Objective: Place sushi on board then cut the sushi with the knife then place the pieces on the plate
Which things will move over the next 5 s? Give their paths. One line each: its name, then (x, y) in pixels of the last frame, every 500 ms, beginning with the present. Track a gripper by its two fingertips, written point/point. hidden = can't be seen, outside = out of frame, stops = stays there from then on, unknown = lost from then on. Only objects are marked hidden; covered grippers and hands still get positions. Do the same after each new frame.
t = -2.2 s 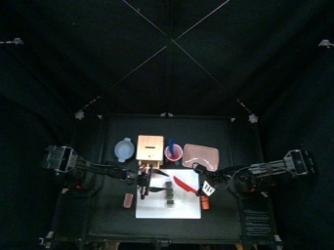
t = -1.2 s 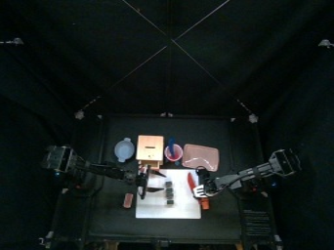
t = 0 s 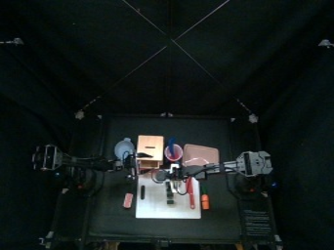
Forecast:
dark green sushi piece: (169, 185) hidden hidden hidden hidden (190, 155) stops
right gripper: (170, 181)/(170, 190) (175, 180)/(175, 187) (180, 178)/(180, 185) (185, 177)/(185, 182) (187, 167)/(186, 172) (189, 157)/(188, 163) (185, 162)/(184, 168) (178, 177)/(176, 184) (170, 187)/(170, 194) (173, 188)/(173, 193) (183, 177)/(183, 182)

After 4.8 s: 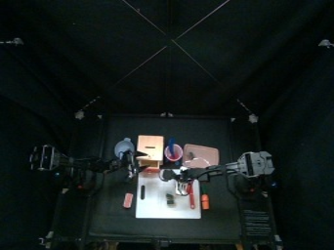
dark green sushi piece: (169, 197) (169, 197) (169, 197) (169, 197) (169, 197) (169, 197) hidden hidden hidden (207, 156) (207, 156)
right gripper: (177, 188)/(177, 193) (192, 161)/(191, 166) (197, 153)/(196, 159) (178, 178)/(176, 184) (171, 189)/(170, 194) (169, 194)/(170, 199) (176, 188)/(177, 193) (201, 161)/(200, 166) (205, 154)/(203, 159) (199, 160)/(197, 166) (173, 189)/(171, 196)

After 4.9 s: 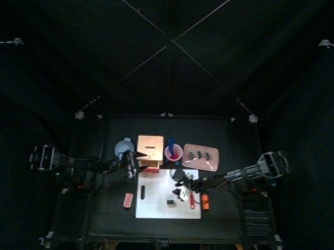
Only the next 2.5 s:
right gripper: (175, 185)/(173, 192) (168, 199)/(168, 206) (176, 195)/(177, 200) (201, 172)/(202, 177) (213, 154)/(212, 160) (212, 152)/(211, 160)

